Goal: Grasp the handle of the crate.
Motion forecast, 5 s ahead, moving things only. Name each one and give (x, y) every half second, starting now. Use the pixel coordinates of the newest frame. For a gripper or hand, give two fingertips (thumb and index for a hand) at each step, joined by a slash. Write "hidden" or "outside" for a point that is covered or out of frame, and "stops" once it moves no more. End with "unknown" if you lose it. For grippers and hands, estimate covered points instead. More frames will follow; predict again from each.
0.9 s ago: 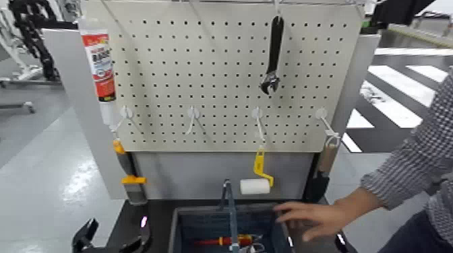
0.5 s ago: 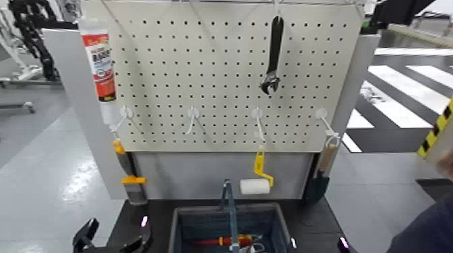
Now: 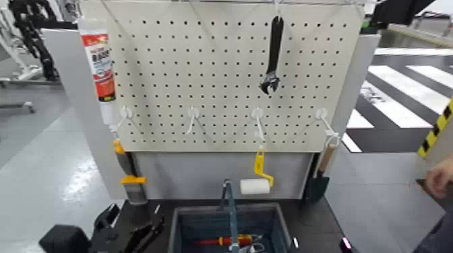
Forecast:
left black gripper: (115, 206)/(159, 207) (156, 205)/(174, 214) (197, 204)/(188, 221) (208, 198)/(202, 218) (219, 191)/(217, 214) (229, 188)/(227, 213) (240, 189)/(237, 211) (246, 201)/(243, 211) (246, 205)/(244, 212) (245, 210)/(243, 215) (245, 216)/(242, 221)
human hand: (442, 196)/(429, 189) outside outside outside (430, 206)/(417, 199) (440, 202)/(427, 195) (449, 210)/(441, 202) outside outside outside outside

